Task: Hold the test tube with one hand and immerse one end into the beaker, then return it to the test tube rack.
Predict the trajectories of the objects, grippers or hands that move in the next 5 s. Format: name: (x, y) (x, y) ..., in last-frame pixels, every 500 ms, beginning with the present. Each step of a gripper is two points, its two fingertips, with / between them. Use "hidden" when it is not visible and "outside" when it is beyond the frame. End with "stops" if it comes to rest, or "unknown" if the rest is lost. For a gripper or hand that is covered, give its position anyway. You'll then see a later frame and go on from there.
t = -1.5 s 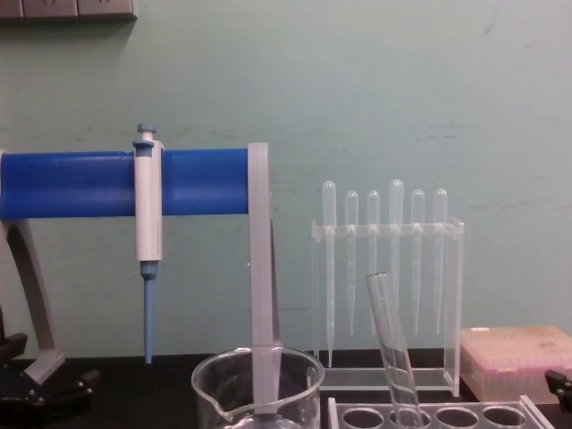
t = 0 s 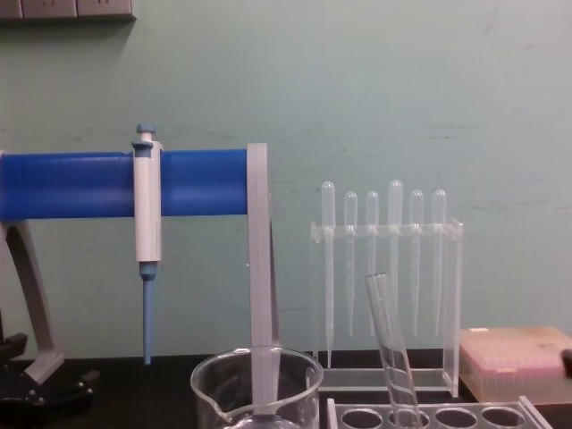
glass test tube with liquid: (400, 381) (400, 381) (400, 381) (400, 380) (398, 377) (404, 328) (415, 283) (417, 276) stops
robot's right gripper: (566, 366)/outside (413, 383)/(476, 330) (352, 367)/(411, 329) (356, 362)/(399, 334) (365, 337)/(380, 328) (372, 262)/(387, 257) (393, 204)/(408, 200) stops

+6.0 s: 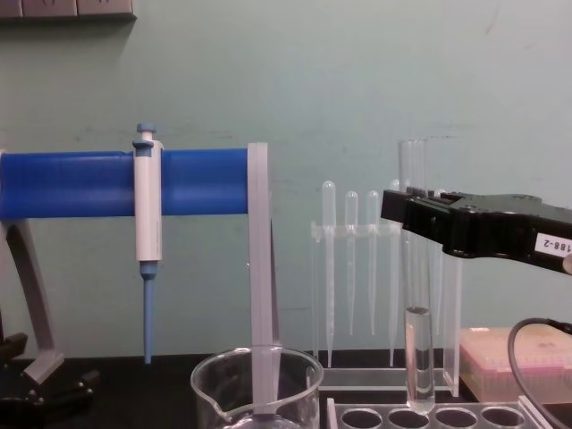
glass test tube with liquid: (416, 277) (416, 277) (416, 277) (412, 272) (390, 249) (299, 231) (270, 295) (267, 333) (267, 340) (267, 345) (267, 345)
robot's right gripper: (392, 207)/(408, 203) (392, 207)/(408, 203) (392, 207)/(408, 203) (392, 207)/(408, 203) (376, 185)/(392, 182) (263, 155)/(280, 152) (242, 238)/(259, 231) (245, 289)/(261, 282) stops

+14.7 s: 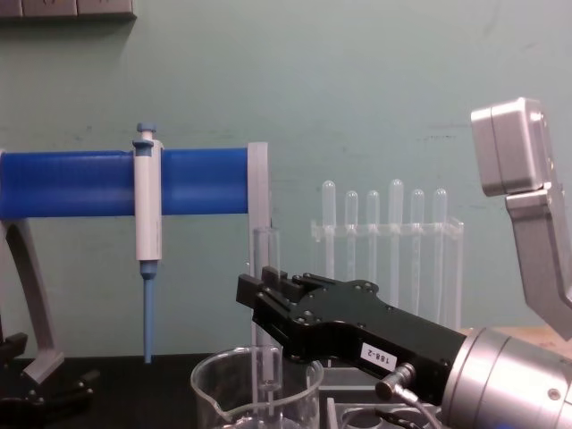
glass test tube with liquid: (267, 345) (267, 345) (273, 259) (338, 174) (415, 258) (422, 308) (413, 343) (403, 373) (393, 381) stops
robot's right gripper: (246, 288)/(263, 281) (246, 288)/(262, 281) (253, 200)/(270, 195) (313, 79)/(331, 76) (407, 197)/(423, 192) (401, 244)/(417, 239) (391, 286)/(407, 280) (381, 328)/(396, 319) (368, 340)/(409, 317) (463, 354)/(536, 323) (568, 354)/outside

